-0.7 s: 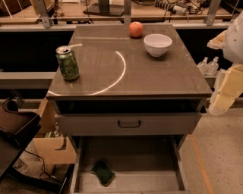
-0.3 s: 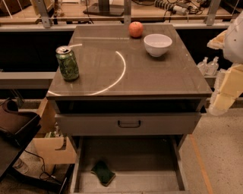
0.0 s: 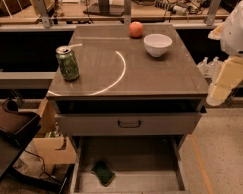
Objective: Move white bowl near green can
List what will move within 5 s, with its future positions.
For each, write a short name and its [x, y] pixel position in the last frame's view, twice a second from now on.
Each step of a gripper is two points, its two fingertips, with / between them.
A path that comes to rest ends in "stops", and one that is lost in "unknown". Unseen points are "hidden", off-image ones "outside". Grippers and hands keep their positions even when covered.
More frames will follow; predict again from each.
robot gripper with yellow fingers: [213, 103]/[210, 36] [199, 75]/[202, 19] [193, 65]/[197, 13] [190, 62]/[193, 12] [181, 62]/[184, 15] [170, 62]/[171, 21] [165, 64]/[166, 27] [164, 67]/[165, 31] [163, 65]/[164, 38] [162, 60]/[163, 45] [161, 57]/[162, 49]

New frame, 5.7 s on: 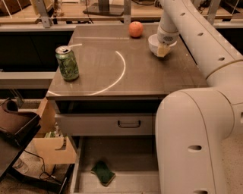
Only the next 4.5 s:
white bowl: [162, 45] [162, 42] [161, 32] [153, 37] [144, 42] [133, 51] [116, 60] [103, 67] [95, 74] [95, 75]
robot gripper with yellow fingers: [161, 56]/[162, 51] [161, 53]/[162, 48] [161, 43]/[161, 38] [153, 51]/[155, 45] [146, 59]/[148, 52] [136, 70]/[138, 61] [123, 78]/[123, 69] [112, 84]/[111, 74] [104, 90]/[102, 79] [105, 90]/[102, 79]

